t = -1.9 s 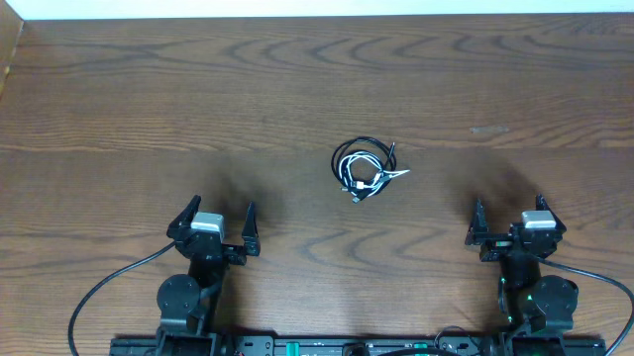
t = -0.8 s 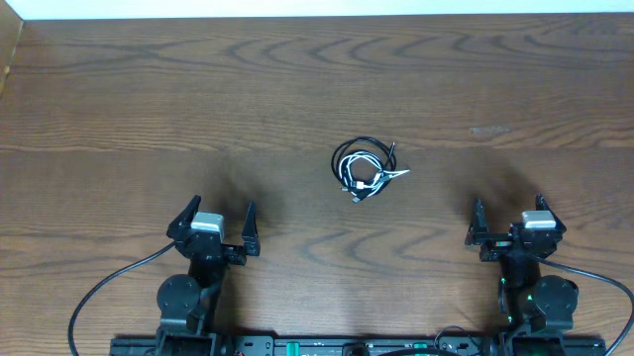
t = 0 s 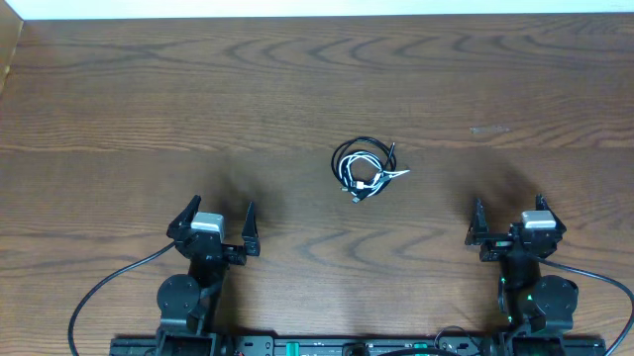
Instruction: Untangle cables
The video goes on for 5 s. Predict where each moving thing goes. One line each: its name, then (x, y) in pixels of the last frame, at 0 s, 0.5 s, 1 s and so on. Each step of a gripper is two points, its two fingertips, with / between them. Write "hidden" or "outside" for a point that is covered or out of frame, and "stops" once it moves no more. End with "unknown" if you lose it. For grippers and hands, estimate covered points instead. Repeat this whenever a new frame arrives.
robot's left gripper: (201, 198)/(252, 205) (201, 198)/(252, 205) (201, 198)/(252, 205) (201, 198)/(252, 205) (207, 206)/(256, 211) (206, 181)/(256, 184) (208, 218)/(257, 216) (211, 190)/(260, 185) (246, 127)/(292, 125) (317, 152)/(348, 157) (344, 172)/(349, 173)
robot's right gripper: (477, 199)/(533, 197) (477, 199)/(533, 197) (477, 199)/(533, 197) (477, 198)/(534, 197) (477, 201)/(533, 200) (476, 192)/(531, 192) (472, 181)/(525, 182) (453, 168)/(501, 166) stops

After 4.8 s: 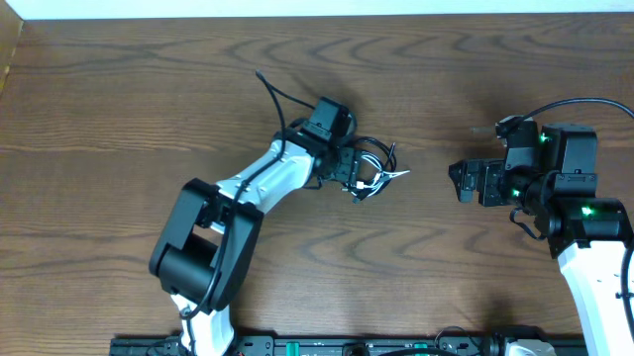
white cable: (366, 174) (367, 178) (369, 181) (366, 187) (362, 193) (349, 192) (320, 180) (305, 161) (319, 177) (339, 203) (339, 203)
black cable: (364, 166) (370, 172) (377, 179) (376, 184) (373, 189) (369, 191) (367, 188) (386, 173) (385, 175) (379, 182) (379, 182)
black cable: (363, 168) (368, 174) (373, 181) (372, 186) (369, 191) (356, 191) (331, 185) (326, 168) (340, 180) (357, 202) (356, 207)
robot's left gripper: (326, 163)/(356, 169) (350, 167)/(352, 167) (368, 161)/(370, 161) (364, 170)/(366, 170) (362, 175)/(363, 175) (346, 186)/(347, 187) (272, 159)/(273, 159) (253, 139)/(255, 139) (311, 151)/(313, 151) (305, 176)/(338, 177) (308, 171)/(340, 173)
robot's right gripper: (451, 169)/(500, 167) (451, 169)/(500, 167) (431, 167)/(468, 162) (386, 172)/(409, 166) (370, 167)/(381, 167) (386, 182)/(386, 182) (441, 187)/(441, 187) (482, 196)/(482, 196) (450, 138)/(450, 138) (473, 125)/(495, 128) (439, 145)/(461, 147)

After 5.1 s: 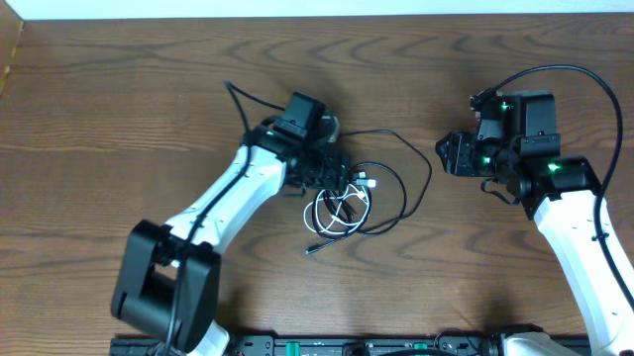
white cable: (339, 203) (339, 203) (359, 150) (365, 147) (364, 184) (360, 186) (356, 184) (354, 185) (355, 189) (360, 196) (368, 192)
black cable: (379, 182) (379, 182) (392, 175) (392, 175) (392, 175) (392, 175) (391, 176) (387, 177) (385, 177) (385, 177) (393, 178)
black cable: (356, 207) (356, 207) (367, 195) (367, 198) (367, 198) (367, 198) (366, 198) (364, 198) (361, 199) (361, 199) (368, 203)
robot's left gripper: (320, 176)/(351, 178) (347, 186)/(349, 186) (368, 96)/(370, 97) (374, 92)/(376, 93) (373, 116)/(401, 121) (288, 149)/(322, 148) (258, 155)/(293, 151) stops
robot's right gripper: (438, 146)/(461, 148) (438, 147)/(462, 149) (439, 146)/(466, 149) (438, 147)/(467, 149) (435, 149)/(472, 151) (411, 158)/(452, 157) (366, 173)/(393, 167) (362, 182)/(379, 180) (368, 188)/(378, 187) (378, 198)/(379, 198) (390, 185)/(390, 185)

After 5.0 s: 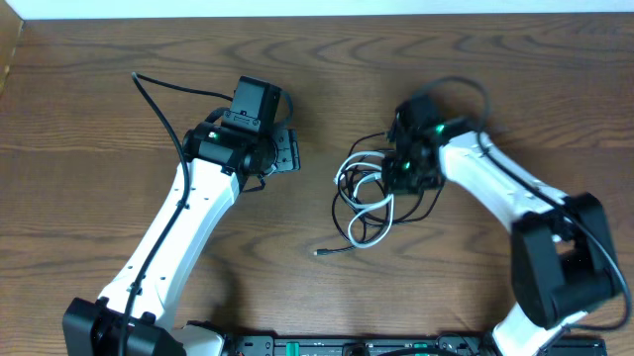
white cable: (368, 192) (375, 139) (445, 113) (482, 92) (475, 82) (472, 81) (472, 81) (470, 83) (469, 84) (500, 105) (522, 105)
black cable: (393, 178) (399, 181) (407, 181) (428, 177) (433, 175) (433, 175) (433, 175) (428, 178) (422, 182) (387, 183) (366, 182)
black cable: (368, 203) (371, 202) (374, 191) (394, 187) (398, 187) (398, 187) (398, 187) (395, 190) (391, 193) (358, 199) (338, 202)
robot's left gripper: (258, 156)/(292, 152) (258, 156)/(292, 152) (258, 156)/(292, 152) (258, 156)/(292, 151) (258, 156)/(293, 152) (325, 133)/(365, 134) (394, 152)/(430, 164) (398, 150)/(431, 162) (413, 166)/(414, 166) (334, 176)/(335, 176) (334, 178)/(336, 178)
robot's right gripper: (390, 185)/(390, 185) (413, 111)/(413, 111) (520, 78)/(520, 78) (551, 26)/(551, 26) outside (523, 15)/(523, 15) (519, 17)/(519, 17) (516, 23)/(516, 23) (516, 25)/(516, 25) (615, 55)/(615, 55) outside

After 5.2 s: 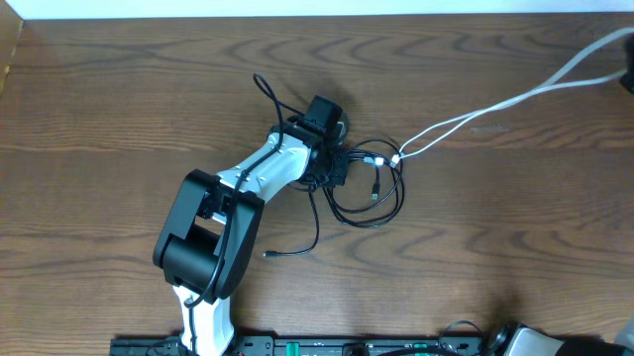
white cable: (522, 96) (514, 69) (509, 81) (519, 121) (532, 144) (539, 47) (585, 172) (592, 158) (595, 178) (593, 205) (593, 205)
black cable: (366, 182) (365, 179) (371, 177) (369, 155) (371, 154) (384, 168) (384, 170) (384, 170) (384, 170) (384, 170) (383, 157)
robot's left gripper: (334, 178)/(336, 178) (334, 179)/(336, 179) (334, 179)/(336, 179) (343, 118)/(345, 118) (333, 136)/(335, 136) (346, 157)/(347, 158) (342, 160)/(344, 160) (341, 161)/(343, 161) (341, 161)/(343, 161) (343, 159)/(344, 159) (378, 101)/(380, 101)
robot's right gripper: (631, 36)/(631, 36) outside (614, 4)/(614, 4) (608, 101)/(608, 101) (608, 79)/(608, 79) (609, 1)/(609, 1) (632, 86)/(632, 86) outside outside (613, 110)/outside (469, 117)/(506, 122)

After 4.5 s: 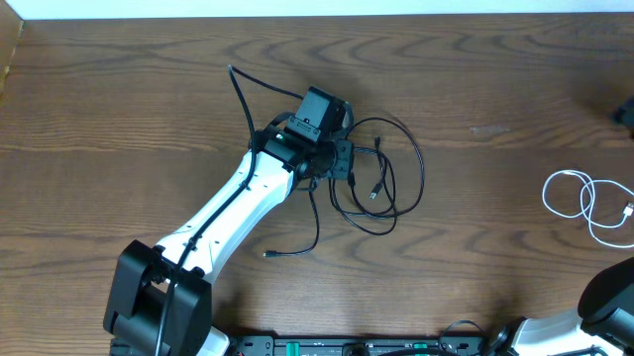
black cable: (384, 170) (383, 157) (382, 144) (389, 138) (459, 115) (452, 117) stops
black cable: (340, 202) (338, 200) (337, 198) (336, 197) (392, 174) stops
robot's left gripper: (343, 159)/(344, 159) (378, 101)/(380, 101) (378, 102)/(380, 103) (349, 114)/(363, 118) (315, 159)/(331, 161) (346, 166)/(373, 168) (357, 167)/(383, 171) (368, 175)/(394, 183) (373, 170)/(400, 177) (356, 172)/(368, 175) (376, 170)/(392, 173)
robot's right gripper: (613, 110)/outside (469, 117)/(506, 122) (389, 115)/(416, 104) (437, 120)/(437, 120) (528, 118)/(528, 118) (510, 124)/(510, 124) (509, 127)/(509, 127) stops

